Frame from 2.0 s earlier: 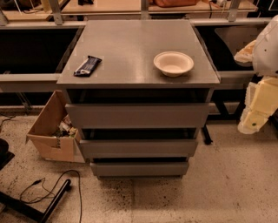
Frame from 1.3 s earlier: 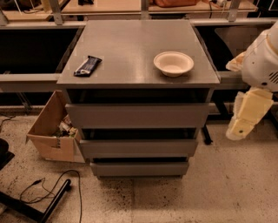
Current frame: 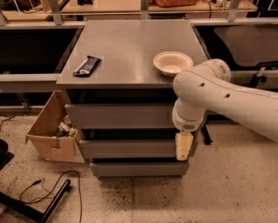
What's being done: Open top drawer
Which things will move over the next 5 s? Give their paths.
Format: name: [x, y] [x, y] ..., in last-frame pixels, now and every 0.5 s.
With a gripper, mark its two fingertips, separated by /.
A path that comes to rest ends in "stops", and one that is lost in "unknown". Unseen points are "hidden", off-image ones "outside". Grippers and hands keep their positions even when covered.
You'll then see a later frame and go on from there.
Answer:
gray drawer: [138, 107] [138, 107] [138, 107] [138, 109] [138, 110] [138, 113] [138, 118] [139, 121] [138, 125] [138, 128] [138, 133]
gripper with yellow fingers: [182, 159]/[180, 148] [182, 151]/[180, 140] [183, 143]/[181, 132] [182, 137]/[180, 128] [181, 132]/[180, 124] [180, 129]/[180, 123] [181, 132]/[181, 128] [184, 138]/[183, 133] [187, 143]/[186, 139] [192, 148]/[190, 144] [198, 156]/[196, 152]

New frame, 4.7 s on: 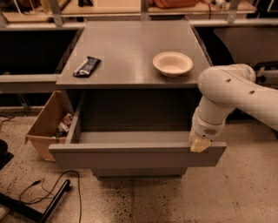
gray drawer: [138, 130] [138, 134] [139, 136] [139, 136] [139, 136] [139, 138] [139, 139] [138, 144] [138, 154] [138, 160] [138, 160]
gripper with yellow fingers: [195, 151]/[193, 147] [200, 159]/[198, 154] [201, 161]/[199, 156] [202, 163]/[199, 156] [204, 169]/[200, 153] [203, 180]/[199, 166] [202, 192]/[199, 179] [202, 202]/[199, 191] [203, 209]/[200, 199] [204, 214]/[200, 205] [204, 214]/[200, 205]

